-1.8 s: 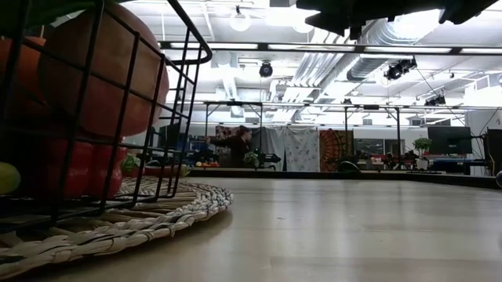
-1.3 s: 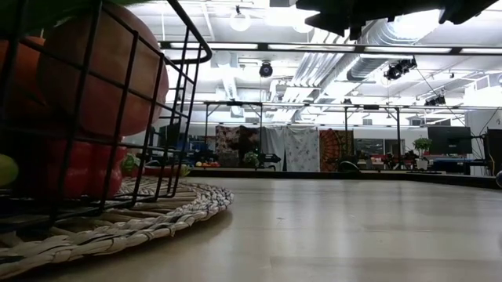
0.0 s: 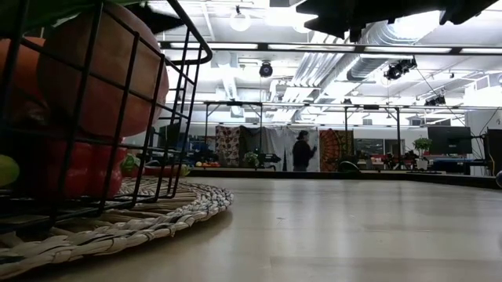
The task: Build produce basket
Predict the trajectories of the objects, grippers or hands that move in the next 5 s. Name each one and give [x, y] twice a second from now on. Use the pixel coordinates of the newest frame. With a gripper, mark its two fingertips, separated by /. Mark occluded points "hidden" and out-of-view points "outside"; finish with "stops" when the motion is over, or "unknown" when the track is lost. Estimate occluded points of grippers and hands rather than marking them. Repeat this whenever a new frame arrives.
robot's left gripper: [187, 7]/outside [180, 29]/[175, 0] [180, 18]/outside [180, 17]/outside [180, 17]/outside [180, 20]/outside [180, 19]/outside [179, 24]/outside [180, 28]/outside [180, 30]/outside [180, 31]/outside
robot's right gripper: [296, 10]/[304, 24] [296, 25]/[304, 37] [295, 29]/[303, 41] [295, 28]/[303, 41] [306, 19]/[305, 45] [429, 53]/[425, 79] outside outside outside outside outside

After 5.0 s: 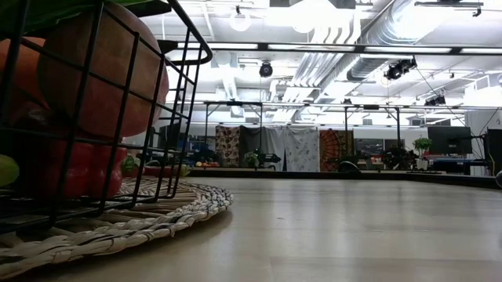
green pear: hidden hidden hidden hidden hidden [429, 33] [347, 59] [275, 7] [268, 4] [251, 1] [221, 0]
robot's left gripper: [180, 31]/outside [182, 36]/[177, 2] [182, 37]/[177, 3] [182, 37]/[177, 3] [182, 37]/[177, 3] [182, 30]/outside [182, 14]/outside outside [203, 6]/outside outside [199, 1]/outside
robot's right gripper: outside outside outside outside outside outside/[444, 2] [357, 16]/[352, 27] outside outside outside outside

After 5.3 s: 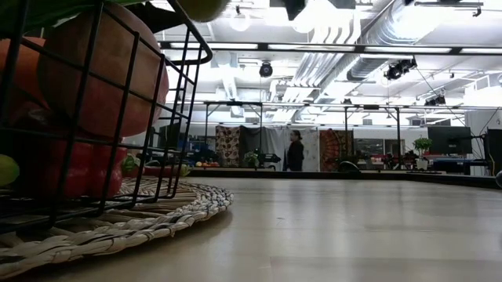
green pear: [202, 0] [177, 0] [152, 0] [140, 2] [153, 28] [153, 33] [159, 43] [162, 49] stops
large pink peach: [104, 69] [101, 67] [99, 65] [99, 63] [91, 68] stops
yellow banana: [2, 170] [2, 170] [2, 170] [2, 170] [16, 163] [22, 163] stops
orange fruit: [24, 80] [22, 80] [21, 80] [20, 80] [14, 81] [9, 83] stops
robot's left gripper: [190, 5]/outside [191, 3]/outside [191, 4]/outside [191, 7]/outside [191, 7]/outside [191, 7]/outside [191, 7]/outside [191, 5]/outside [191, 2]/outside [191, 2]/outside [168, 72]/[190, 61]
robot's right gripper: outside outside outside outside [177, 9]/[175, 17] [178, 10]/[176, 22] [191, 6]/[185, 27] outside outside outside outside

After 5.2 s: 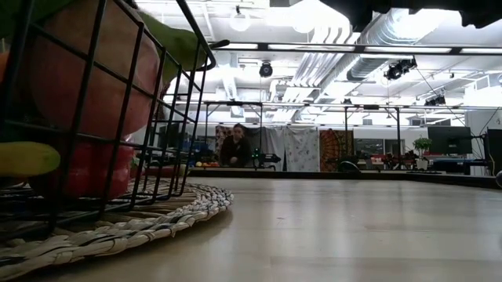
bunch of red grapes: hidden hidden hidden hidden hidden [134, 165] [141, 152] [155, 112] [167, 44] [170, 11] [166, 8]
robot's left gripper: [143, 112]/[169, 110] [117, 136]/[147, 144] [112, 141]/[141, 151] [117, 144]/[138, 151] [123, 146]/[132, 149] [128, 145]/[128, 145] [141, 112]/[141, 112] [154, 68]/[154, 68] [166, 4]/[166, 4] outside outside
robot's right gripper: outside outside/[311, 10] stops

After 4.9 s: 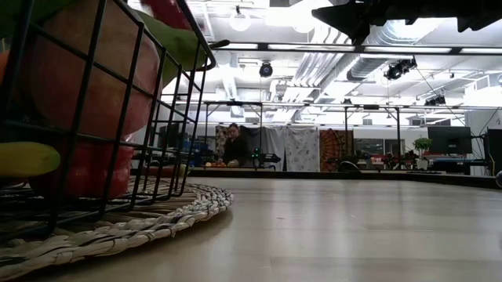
yellow banana: [22, 159] [22, 156] [21, 154] [24, 154] [27, 156] [25, 163] [22, 172] [20, 176] stops
orange fruit: [8, 83] [8, 83] [8, 83] [5, 82] [3, 81] [3, 79] [2, 75] stops
robot's left gripper: outside outside outside outside outside outside outside outside [172, 14]/[169, 0] [171, 1]/outside outside
robot's right gripper: outside/[311, 13] outside/[311, 13] outside/[311, 13] outside/[311, 13] outside/[311, 13] outside/[311, 13] outside/[310, 15] outside/[309, 19] outside/[309, 19] [311, 1]/[308, 22] [311, 3]/[309, 23]

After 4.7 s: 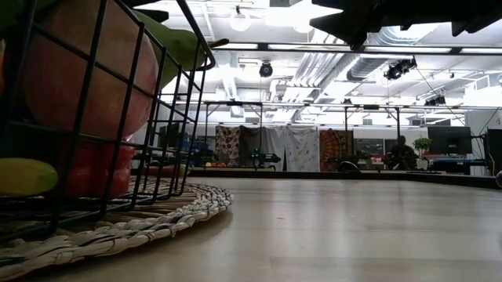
large pink peach: [89, 68] [89, 68] [89, 68] [89, 68] [89, 68] [89, 68] [89, 68] [66, 62] [57, 60] stops
yellow banana: [20, 176] [20, 176] [20, 176] [20, 176] [20, 176] [20, 176] [20, 176] [5, 178] [0, 179] stops
robot's left gripper: [171, 1]/outside [171, 1]/outside [171, 1]/outside [173, 8]/outside [170, 38]/[175, 12] [164, 91]/[183, 87] [163, 136]/[180, 142] [167, 139]/[185, 147] [165, 125]/[184, 129] [147, 128]/[171, 122] [158, 134]/[167, 135]
robot's right gripper: [311, 2]/[308, 22] [311, 3]/[309, 23] [311, 3]/[309, 23] [311, 3]/[309, 23] [311, 4]/[309, 24] [311, 4]/[309, 24] [311, 5]/[309, 24] [311, 6]/[309, 26] [311, 6]/[309, 26] [311, 6]/[309, 26] [309, 12]/[308, 31]

